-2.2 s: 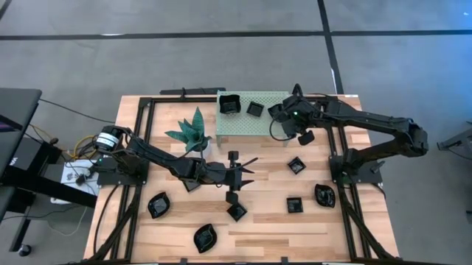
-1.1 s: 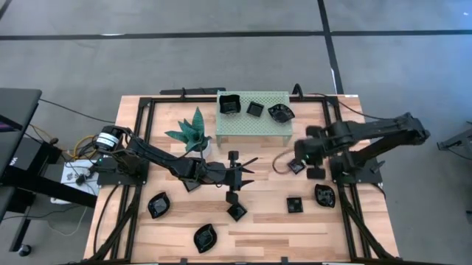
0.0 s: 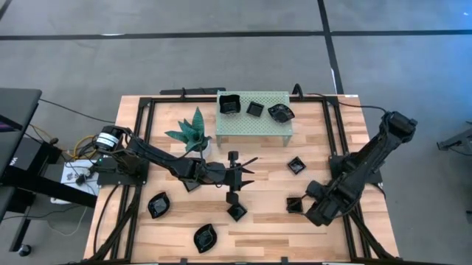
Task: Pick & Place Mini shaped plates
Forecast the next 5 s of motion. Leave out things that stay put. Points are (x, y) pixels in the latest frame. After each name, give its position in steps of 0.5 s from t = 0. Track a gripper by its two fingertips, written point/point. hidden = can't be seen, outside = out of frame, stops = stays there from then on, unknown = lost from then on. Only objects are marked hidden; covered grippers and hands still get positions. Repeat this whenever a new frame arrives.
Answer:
robot's right gripper: (316, 209)/(320, 204) (318, 208)/(322, 203) (318, 203)/(318, 202) (299, 161)/(299, 161) (288, 123)/(288, 123) (285, 118)/(285, 118) (285, 118)/(284, 115) (281, 132)/(281, 128) (293, 166)/(293, 162) (291, 209)/(290, 205) (293, 218)/(292, 215)

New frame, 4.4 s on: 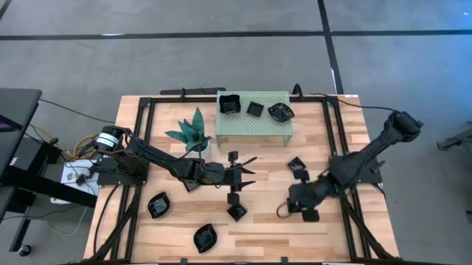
black square dish: (294, 205) (294, 205) (294, 204) (295, 203) (295, 203) (295, 202) (294, 202) (294, 203) (292, 204) (282, 189) (263, 129)
robot's left gripper: (255, 174)/(255, 181) (255, 174)/(255, 181) (255, 174)/(255, 181) (255, 174)/(255, 181) (255, 174)/(255, 181) (255, 174)/(255, 181) (255, 174)/(255, 181) (255, 174)/(255, 181) (255, 174)/(255, 181) (253, 179)/(253, 187) (238, 173)/(238, 181)
robot's right gripper: (292, 203)/(291, 200) (293, 218)/(292, 215) (292, 216)/(291, 212) (293, 214)/(292, 210) (294, 210)/(293, 208) (294, 211)/(293, 208) (294, 212)/(293, 207) (294, 212)/(293, 206) (294, 210)/(294, 209) (282, 192)/(282, 192) (262, 132)/(262, 132)

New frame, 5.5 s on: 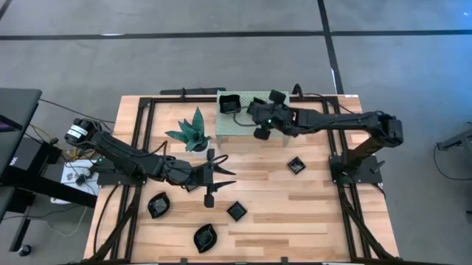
robot's left gripper: (236, 175)/(236, 181) (236, 175)/(236, 181) (236, 174)/(236, 181) (236, 174)/(236, 181) (246, 181)/(246, 188) (244, 193)/(245, 201) (234, 200)/(236, 206) (232, 203)/(234, 208) (231, 203)/(232, 207) (234, 204)/(234, 204) (235, 201)/(235, 202)
robot's right gripper: (258, 109)/(258, 109) (257, 106)/(257, 106) (258, 109)/(259, 107) (254, 121)/(255, 117) (281, 157)/(281, 152) (278, 169)/(278, 166) (279, 174)/(279, 170) (274, 174)/(274, 170) (261, 191)/(259, 179) (249, 212)/(244, 203) (242, 217)/(239, 210)

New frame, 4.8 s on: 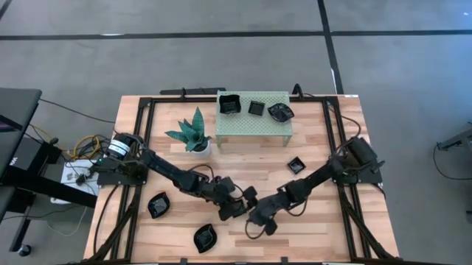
black square dish: (237, 208) (237, 207) (240, 205) (250, 179) (256, 117) (256, 107) stops
robot's left gripper: (235, 202)/(235, 202) (235, 201)/(235, 201) (236, 196)/(237, 199) (240, 176)/(242, 182) (239, 170)/(240, 175) (238, 170)/(239, 176) (238, 170)/(239, 176) (238, 180)/(239, 186) (211, 187)/(213, 193) (199, 190)/(201, 197) (198, 185)/(200, 192)
robot's right gripper: (246, 220)/(242, 213) (241, 212)/(239, 208) (241, 209)/(241, 209) (250, 186)/(250, 185) (255, 122)/(255, 122) (255, 111)/(255, 111) (255, 115)/(256, 111) (275, 139)/(276, 133) (271, 163)/(271, 158) (268, 164)/(268, 159) (267, 161)/(268, 156)

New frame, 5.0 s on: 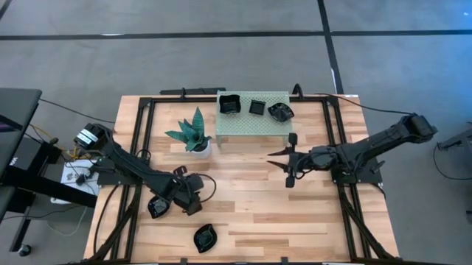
black square dish: (191, 183) (191, 183) (191, 183) (194, 184) (212, 191) (228, 198) (228, 197) (232, 187) (241, 162) (250, 137) (256, 119)
robot's left gripper: (198, 185)/(200, 192) (193, 186)/(196, 192) (194, 189)/(194, 190) (197, 193)/(197, 193) (211, 197)/(211, 197) (225, 204)/(225, 204) (225, 203)/(225, 204) (226, 202)/(226, 203) (227, 195)/(227, 199) (227, 183)/(228, 189) (229, 179)/(230, 185)
robot's right gripper: (267, 161)/(268, 156) (260, 167)/(261, 157) (252, 171)/(252, 157) (252, 177)/(251, 163) (251, 189)/(247, 175) (242, 208)/(234, 195) (236, 209)/(229, 198) (232, 201)/(231, 200) (232, 199)/(231, 198) (243, 175)/(243, 173) (255, 113)/(256, 111)

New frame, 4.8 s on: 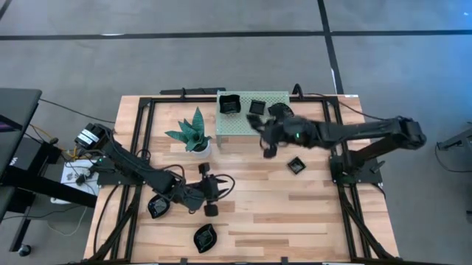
black square dish: (255, 121) (257, 115) (259, 108) stops
robot's right gripper: (252, 128)/(253, 126) (258, 110)/(258, 108) (258, 108)/(259, 105) (259, 138)/(259, 128) (295, 167)/(295, 158) (307, 174)/(307, 166) (304, 176)/(304, 169) (297, 176)/(297, 169) (297, 173)/(296, 167) (291, 171)/(291, 170) (274, 175)/(274, 175)

